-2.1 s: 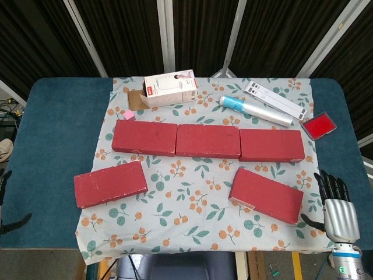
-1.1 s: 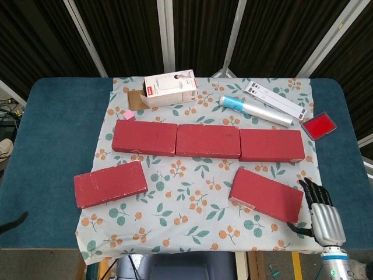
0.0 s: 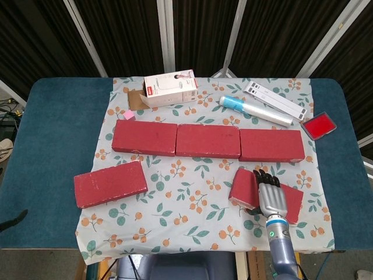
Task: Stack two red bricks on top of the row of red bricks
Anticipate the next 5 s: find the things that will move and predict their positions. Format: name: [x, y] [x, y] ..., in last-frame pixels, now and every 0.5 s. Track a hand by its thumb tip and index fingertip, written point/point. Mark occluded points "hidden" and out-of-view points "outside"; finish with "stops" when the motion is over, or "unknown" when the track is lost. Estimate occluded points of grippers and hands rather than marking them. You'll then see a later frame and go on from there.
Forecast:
red brick: [266, 196] [268, 195] [269, 195] [269, 195] [270, 176] [253, 148] [241, 131] [246, 134] [242, 136] stops
right robot hand: [247, 211]/[254, 171] [253, 210]/[261, 171] [258, 211]/[265, 173] [259, 211]/[266, 175] [261, 195]/[267, 156] [247, 168]/[247, 128] [238, 149]/[233, 111] [240, 150]/[238, 114] [237, 152]/[234, 116] stops

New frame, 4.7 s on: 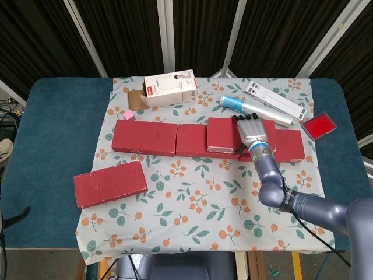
left robot hand: [30, 206]/[4, 167] [30, 206]/[4, 167] [31, 206]/[4, 167] [31, 206]/[5, 167] [31, 206]/[4, 167] [29, 206]/[3, 167] [31, 207]/[5, 167] [30, 204]/[9, 162] [51, 203]/[47, 157] [74, 202]/[80, 156] [95, 204]/[98, 162]
right robot hand: [237, 152]/[233, 117] [237, 153]/[233, 118] [237, 154]/[234, 119] [237, 154]/[234, 120] [237, 156]/[233, 120] [238, 157]/[233, 119] [240, 160]/[235, 123] [268, 183]/[265, 138] [292, 199]/[301, 157] [304, 210]/[320, 169] [302, 211]/[318, 169]

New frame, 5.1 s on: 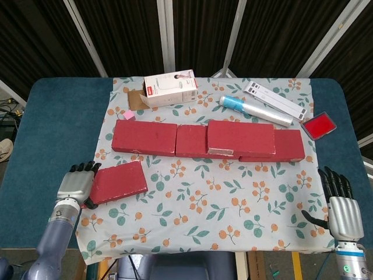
left robot hand: [97, 206]/[100, 164] [100, 202]/[105, 160] [105, 198]/[108, 159] [109, 200]/[114, 160] [112, 201]/[117, 161] [115, 201]/[119, 162] [114, 203]/[119, 163] [113, 202]/[117, 164] [110, 201]/[114, 163] [106, 201]/[110, 162] [104, 198]/[109, 161]

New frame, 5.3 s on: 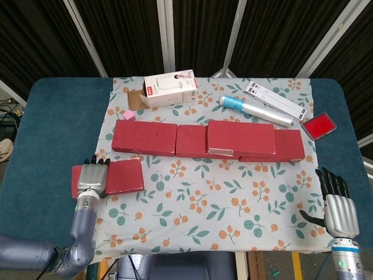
red brick: [108, 178] [111, 160] [126, 134] [143, 124] [153, 129] [161, 131] [166, 131] [169, 131] [173, 134] stops
left robot hand: [104, 196]/[109, 159] [106, 180]/[114, 141] [119, 152]/[131, 115] [137, 139]/[149, 105] [147, 142]/[160, 110] [155, 144]/[168, 112] [160, 145]/[173, 113] [162, 145]/[175, 112] [166, 147]/[180, 114] stops
right robot hand: [300, 211]/[316, 169] [301, 209]/[317, 169] [305, 208]/[321, 169] [308, 207]/[325, 168] [308, 206]/[325, 168] [309, 206]/[327, 167] [310, 206]/[329, 167] stops

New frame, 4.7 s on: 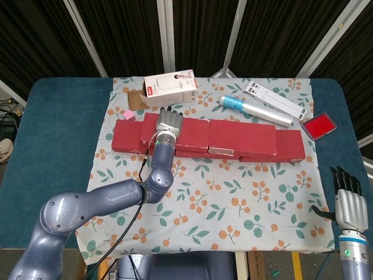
left robot hand: [168, 146]/[181, 114] [168, 148]/[182, 115] [167, 148]/[180, 115] [167, 148]/[180, 115] [167, 148]/[178, 115] [167, 146]/[179, 111] [167, 143]/[181, 106] [133, 135]/[141, 93] [122, 143]/[128, 108] [129, 150]/[138, 117] [134, 151]/[143, 118]

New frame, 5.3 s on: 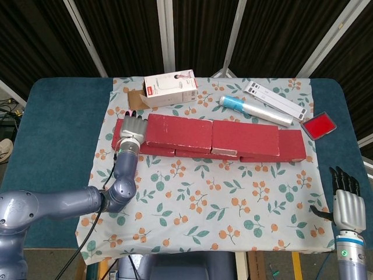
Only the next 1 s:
left robot hand: [136, 152]/[146, 120] [132, 148]/[140, 116] [114, 156]/[120, 120]

